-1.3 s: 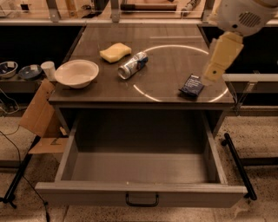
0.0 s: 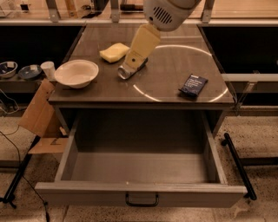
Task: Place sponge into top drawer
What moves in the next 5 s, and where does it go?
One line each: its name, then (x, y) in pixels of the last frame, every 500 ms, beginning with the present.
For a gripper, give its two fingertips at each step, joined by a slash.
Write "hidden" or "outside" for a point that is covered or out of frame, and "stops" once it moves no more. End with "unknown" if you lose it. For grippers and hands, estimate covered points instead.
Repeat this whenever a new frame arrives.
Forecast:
robot gripper with yellow fingers: (126, 72)/(150, 17) (124, 70)/(149, 16) (124, 69)/(150, 17) (113, 67)/(143, 22) (109, 64)/(140, 24) (107, 61)/(138, 25) (103, 60)/(136, 26) (95, 57)/(132, 27) (90, 55)/(129, 27) (88, 53)/(130, 28) (89, 52)/(133, 29)

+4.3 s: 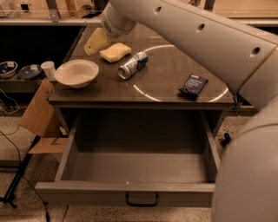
robot gripper with yellow fingers: (87, 53)/(129, 28) (89, 52)/(133, 28) (87, 52)/(133, 31) (86, 52)/(132, 36) (86, 51)/(132, 38) (85, 51)/(132, 39) (86, 53)/(133, 42) (85, 55)/(133, 44) (84, 56)/(132, 46) (84, 58)/(131, 48) (84, 59)/(129, 49)

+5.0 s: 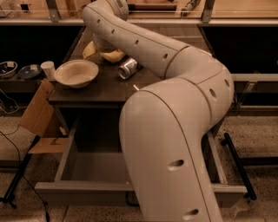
yellow sponge: (114, 53) (111, 53) (110, 53) (114, 51) (118, 45) (122, 42) (129, 43) (138, 49) (146, 55) (153, 64) (160, 75)
robot gripper with yellow fingers: (84, 59)/(129, 49) (91, 59)/(122, 52) (97, 59)/(119, 52) (103, 52)/(120, 48) (107, 46)/(124, 41) (110, 42)/(128, 38) (116, 43)/(133, 39) (124, 49)/(143, 44) (132, 55)/(151, 50) (140, 63)/(159, 58) (147, 74)/(166, 69)

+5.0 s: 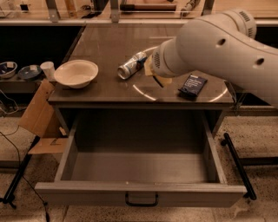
yellow sponge: (160, 75) (170, 92) (178, 101) (188, 105) (194, 109) (197, 116) (195, 124) (186, 138) (177, 144) (170, 140) (162, 136)
robot gripper with yellow fingers: (147, 74)/(166, 69) (157, 93)/(176, 86) (164, 103)/(184, 95) (172, 106)/(193, 99) (179, 112)/(200, 103) (181, 119)/(203, 110) (179, 129)/(200, 119) (172, 142)/(191, 132) (164, 149)/(182, 140) (157, 144)/(175, 136) (150, 138)/(168, 132)

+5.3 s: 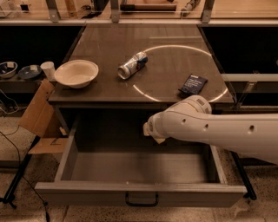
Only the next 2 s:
yellow sponge: (158, 133) (153, 130) (152, 132) (154, 136) (155, 140)
robot gripper with yellow fingers: (145, 135)/(163, 129) (142, 131)/(159, 126) (137, 129)/(162, 125) (132, 128)/(168, 125) (126, 128)/(175, 126)

